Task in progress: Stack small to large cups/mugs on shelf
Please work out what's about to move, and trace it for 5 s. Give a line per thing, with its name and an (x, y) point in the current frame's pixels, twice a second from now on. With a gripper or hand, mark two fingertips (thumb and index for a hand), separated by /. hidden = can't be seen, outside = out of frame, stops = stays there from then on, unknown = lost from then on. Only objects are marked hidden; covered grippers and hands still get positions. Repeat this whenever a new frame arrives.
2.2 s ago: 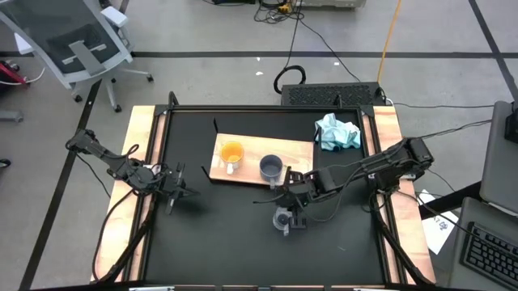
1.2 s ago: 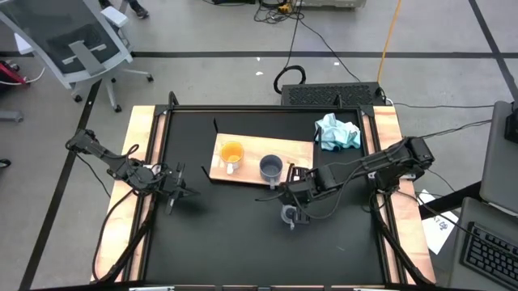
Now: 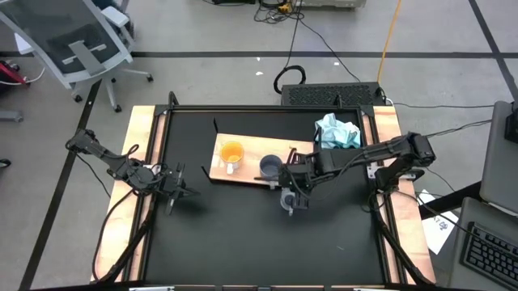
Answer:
small clear plastic cup: (289, 201) (292, 188) (292, 185) (294, 178) (302, 172) (300, 173) (299, 174) stops
right gripper: (287, 192)/(288, 200) (291, 178)/(293, 188) (292, 175)/(293, 185) (295, 168)/(296, 179) (303, 162)/(305, 172) (302, 163)/(303, 173) (300, 164)/(301, 174) stops

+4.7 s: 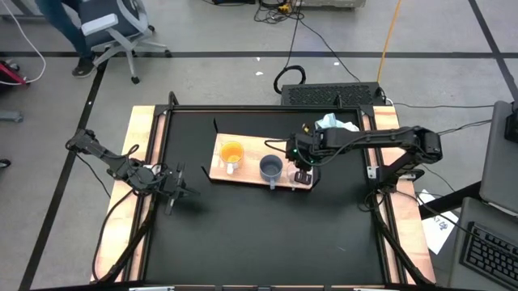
right gripper: (297, 164)/(299, 175) (297, 163)/(298, 174) (296, 163)/(297, 173) (296, 162)/(297, 173) (295, 159)/(296, 169) (295, 155)/(295, 166) (295, 156)/(295, 167) (295, 158)/(295, 162) (301, 158)/(301, 162) (309, 161)/(309, 164) (319, 171)/(319, 174)
hand on the right: outside outside outside outside outside (89, 11)/(96, 23) (99, 20)/(101, 31) (99, 24)/(102, 32) (105, 23)/(109, 31) (106, 18)/(108, 26) (93, 6)/(90, 13)

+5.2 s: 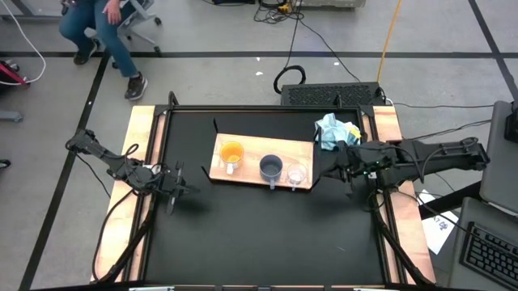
right gripper: (320, 173)/(320, 175) (319, 177)/(319, 179) (325, 186)/(324, 191) (323, 184)/(322, 189) (321, 182)/(319, 187) (322, 183)/(319, 188) (326, 184)/(322, 188) (332, 192)/(330, 196) stops

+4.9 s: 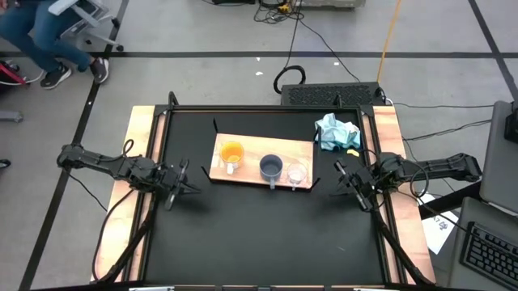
right gripper: (331, 193)/(330, 196) (331, 193)/(330, 196) (331, 193)/(330, 196) (331, 193)/(330, 196) (331, 193)/(330, 196) (331, 193)/(330, 196) (331, 193)/(330, 196) (331, 193)/(330, 196) (331, 193)/(330, 196) (328, 189)/(328, 192) (323, 183)/(322, 185)
hand on the right: outside outside outside outside (27, 3)/(25, 8) (43, 6)/(45, 11) (47, 5)/(51, 9) (46, 4)/(49, 8) (42, 4)/(45, 9) (36, 6)/(40, 12) (34, 10)/(38, 16)

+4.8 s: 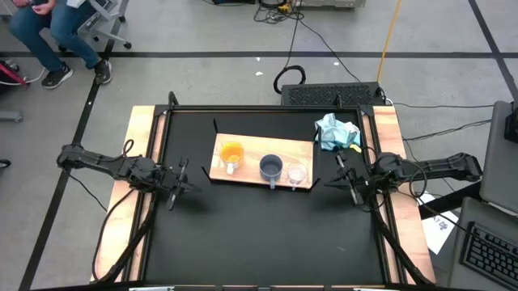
left gripper: (202, 189)/(202, 191) (203, 178)/(203, 179) stops
hand on the left: (27, 2)/(25, 6) (23, 5)/(21, 10) (31, 9)/(29, 15) (39, 14)/(38, 19) (47, 19)/(46, 24) (41, 20)/(40, 25) (39, 16)/(39, 21) (47, 12)/(47, 18) (59, 11)/(59, 16) (72, 9)/(72, 14) (74, 6)/(74, 11)
hand on the right: (33, 7)/(37, 13) (36, 15)/(38, 21) (41, 16)/(43, 22) (46, 18)/(48, 23) (52, 19)/(53, 24) (45, 19)/(46, 24) (43, 15)/(44, 20) (51, 11)/(52, 16) (62, 9)/(64, 14) (74, 7)/(75, 12) (75, 4)/(78, 9)

